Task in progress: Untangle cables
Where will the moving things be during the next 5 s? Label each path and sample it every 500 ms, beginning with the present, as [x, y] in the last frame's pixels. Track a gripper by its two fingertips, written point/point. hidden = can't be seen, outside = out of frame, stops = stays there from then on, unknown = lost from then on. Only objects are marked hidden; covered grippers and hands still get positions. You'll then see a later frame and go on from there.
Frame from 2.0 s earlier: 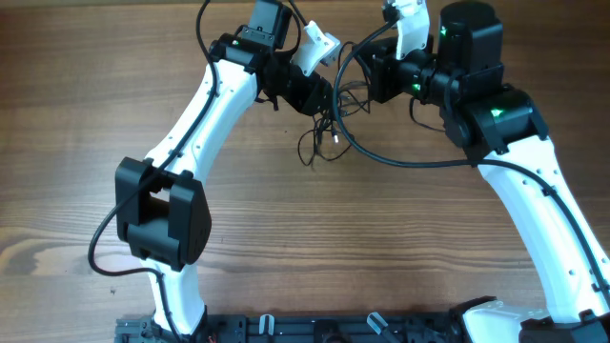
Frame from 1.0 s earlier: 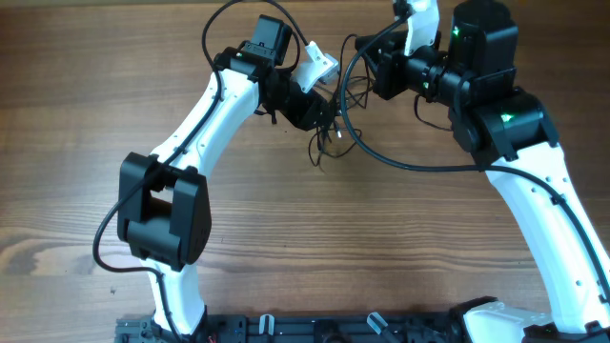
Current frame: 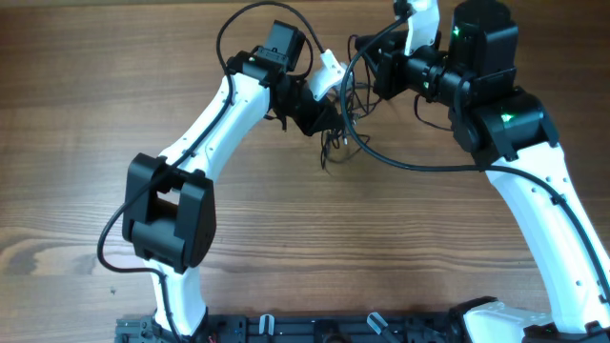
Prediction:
tangled black cables: [344, 116] [339, 115] [338, 115] [339, 115] [338, 114] [335, 110] [322, 116] [317, 116] [305, 107] [302, 106] [298, 105]
robot's left gripper: [342, 124]/[342, 124] [297, 97]/[312, 110] [296, 105]/[309, 116] [312, 109]/[325, 121] [316, 116]/[327, 127] [323, 125]/[323, 125] [306, 114]/[306, 114] [307, 102]/[307, 102] [306, 76]/[306, 76] [304, 69]/[304, 69] [303, 66]/[303, 66]
robot's right gripper: [357, 44]/[358, 43] [360, 47]/[360, 47] [360, 46]/[360, 46] [358, 42]/[358, 42] [353, 42]/[353, 42] [353, 43]/[354, 42] [372, 63]/[381, 61] [358, 86]/[406, 83] [323, 122]/[361, 112] [311, 116]/[335, 104] [301, 107]/[317, 98]

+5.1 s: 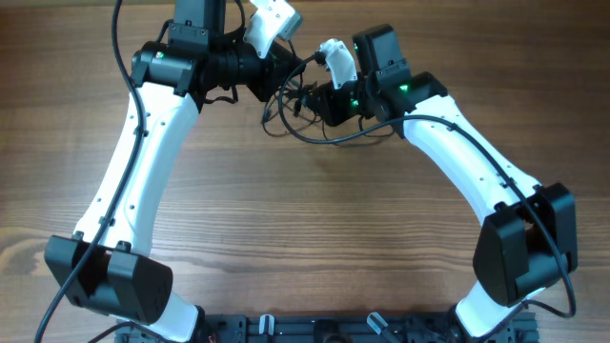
tangled black cables: [297, 105] [299, 100] [281, 100] [293, 100] [286, 102] [293, 108] [301, 110] [303, 106] [310, 92] [322, 81] [322, 86]
robot's left gripper: [303, 66]/[303, 66] [291, 62]/[291, 62] [260, 52]/[260, 52] [260, 52]/[260, 52] [266, 53]/[266, 53] [294, 62]/[294, 62] [296, 62]/[297, 62] [290, 54]/[301, 65] [281, 52]/[301, 70] [290, 62]/[306, 79] [294, 65]/[308, 80]
robot's right gripper: [308, 103]/[311, 102] [366, 96]/[367, 96] [424, 90]/[425, 90] [424, 89]/[446, 96] [348, 94]/[379, 92] [301, 111]/[323, 90] [294, 98]/[311, 82] [299, 97]/[299, 97] [325, 75]/[325, 74] [330, 65]/[330, 64] [327, 69]/[327, 68]

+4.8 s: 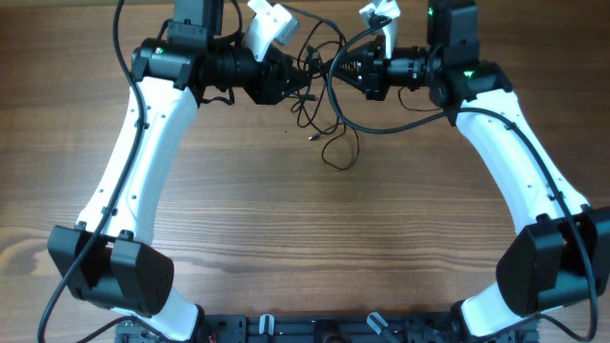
tangled black cables: [322, 87] [321, 84] [321, 84] [319, 84] [317, 84] [320, 88] [312, 95] [287, 102] stops
robot's left gripper: [293, 65]/[308, 80] [298, 70]/[309, 83] [300, 70]/[311, 84] [299, 70]/[309, 85] [306, 78]/[306, 78] [307, 78]/[307, 78] [299, 75]/[299, 75] [276, 64]/[276, 64] stops
robot's right gripper: [327, 68]/[328, 67] [326, 63]/[326, 63] [325, 65]/[325, 65] [323, 70]/[323, 70] [324, 65]/[324, 65] [337, 64]/[338, 64] [343, 75]/[348, 73] [353, 80]/[385, 75] [313, 108]/[327, 96] [288, 117]/[306, 104] [311, 101]/[312, 101]

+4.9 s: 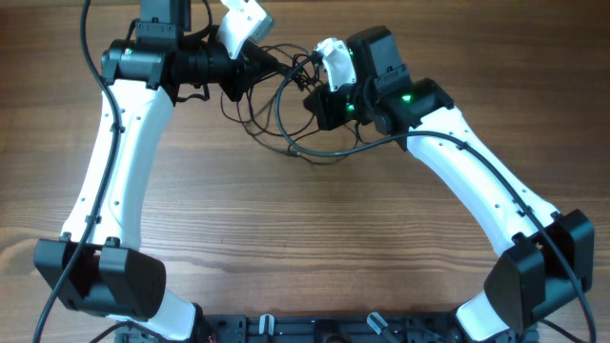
tangled black cables: [283, 102] [298, 100] [304, 99] [310, 110] [310, 108] stops
robot's left gripper: [277, 64]/[277, 64] [278, 64]/[278, 65] [282, 66]/[283, 66] [280, 65]/[280, 65] [276, 61]/[279, 66] [244, 46]/[254, 55] [237, 46]/[249, 55] [237, 49]/[249, 57] stops
robot's right gripper: [306, 103]/[306, 103] [349, 96]/[349, 96] [386, 90]/[386, 90] [394, 94]/[413, 98] [355, 93]/[388, 97] [313, 108]/[343, 104] [303, 110]/[332, 104] [302, 106]/[329, 98] [308, 105]/[322, 102] [302, 115]/[303, 115] [322, 84]/[323, 84]

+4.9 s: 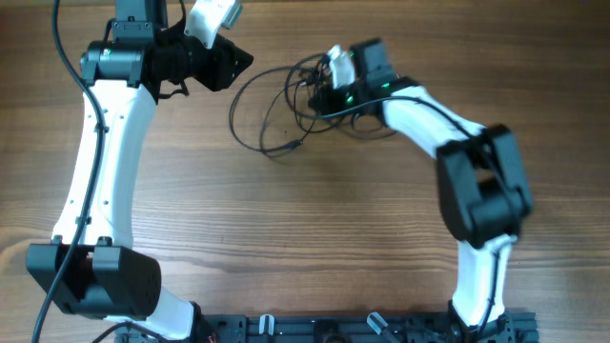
tangled black cables: [304, 107] [312, 107] [310, 107] [306, 109] [304, 111] [303, 109] [301, 109] [301, 109] [286, 107] [329, 109] [338, 111]
robot's left gripper: [235, 48]/[251, 60] [237, 48]/[260, 65] [261, 63]/[277, 79] [274, 56]/[286, 73] [289, 57]/[298, 73] [294, 63]/[294, 64] [291, 57]/[299, 71] [296, 61]/[296, 61] [269, 55]/[270, 55] [265, 56]/[265, 56] [259, 54]/[261, 57]
robot's right gripper: [311, 102]/[311, 102] [333, 85]/[334, 85] [327, 82]/[327, 82] [321, 90]/[321, 89] [318, 90]/[318, 90] [317, 90]/[318, 89] [317, 89]/[318, 89] [316, 91]/[316, 90] [331, 86]/[332, 86] [370, 83]/[371, 83] [384, 92]/[385, 92]

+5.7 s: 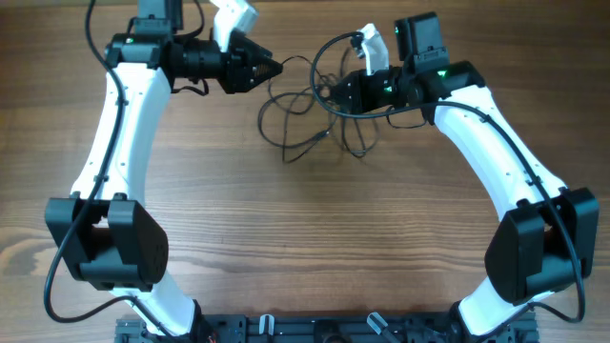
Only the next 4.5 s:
tangled black cables: [315, 111] [303, 113] [304, 118] [299, 118] [293, 117] [289, 111] [296, 108] [310, 115] [317, 117] [316, 115]
robot's left gripper: [272, 57]/[281, 68] [277, 57]/[287, 69] [306, 67]/[311, 75] [303, 68]/[303, 68] [291, 65]/[291, 65] [294, 64]/[294, 64] [290, 56]/[290, 56] [268, 50]/[268, 50] [232, 41]/[232, 41] [227, 36]/[242, 50]
robot's right gripper: [331, 93]/[332, 93] [324, 90]/[324, 90] [323, 93]/[323, 92] [327, 88]/[328, 88] [347, 89]/[384, 83] [307, 100]/[329, 93] [312, 87]/[312, 87] [345, 83]/[346, 83] [361, 94]/[361, 95] [340, 97]/[340, 97]

